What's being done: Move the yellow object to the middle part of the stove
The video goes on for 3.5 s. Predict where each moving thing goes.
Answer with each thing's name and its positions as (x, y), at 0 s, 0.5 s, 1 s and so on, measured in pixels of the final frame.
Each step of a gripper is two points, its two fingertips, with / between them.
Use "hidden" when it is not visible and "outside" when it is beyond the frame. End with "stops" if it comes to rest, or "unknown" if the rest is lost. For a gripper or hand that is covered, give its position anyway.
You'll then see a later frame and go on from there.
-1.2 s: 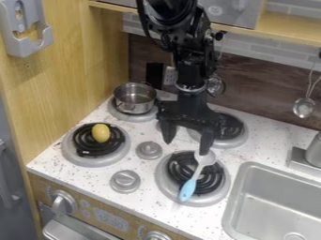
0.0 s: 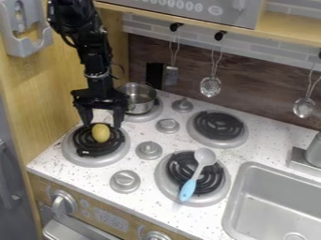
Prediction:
yellow toy potato: (101, 133) (101, 133) (103, 133) (113, 128) (146, 118) (161, 127) (177, 136) (181, 139)
black robot gripper: (87, 126)/(117, 129) (88, 135)/(118, 138) (90, 140)/(118, 142) (102, 134)/(125, 137) (135, 122)/(157, 126) (148, 129)/(172, 134) (161, 135)/(187, 142) (171, 129)/(200, 138)

